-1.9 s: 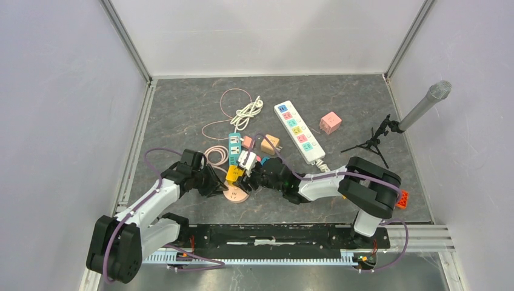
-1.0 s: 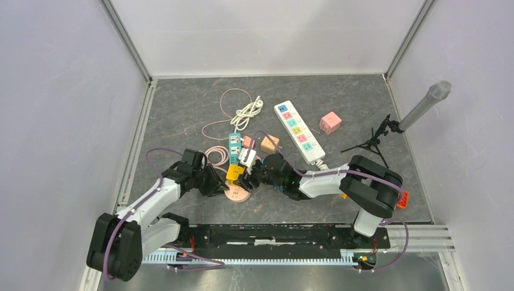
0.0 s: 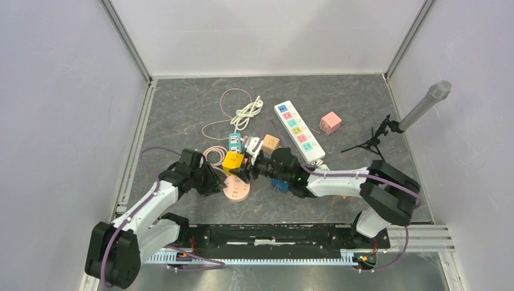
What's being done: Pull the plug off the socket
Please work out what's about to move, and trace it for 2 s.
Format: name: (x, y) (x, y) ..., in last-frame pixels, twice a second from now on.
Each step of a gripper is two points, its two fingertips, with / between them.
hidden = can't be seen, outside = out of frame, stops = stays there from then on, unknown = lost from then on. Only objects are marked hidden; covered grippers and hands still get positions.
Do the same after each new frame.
yellow cube plug: (234, 162) (255, 178) (260, 181) stops
robot's left gripper: (220, 189)/(225, 185) (208, 166)/(225, 155) (188, 163)/(208, 152) (177, 161)/(199, 153) (145, 149)/(170, 141)
robot's right gripper: (231, 168)/(238, 154) (253, 181)/(260, 169) (257, 187)/(267, 174) (264, 167)/(281, 153) (321, 138)/(348, 129)

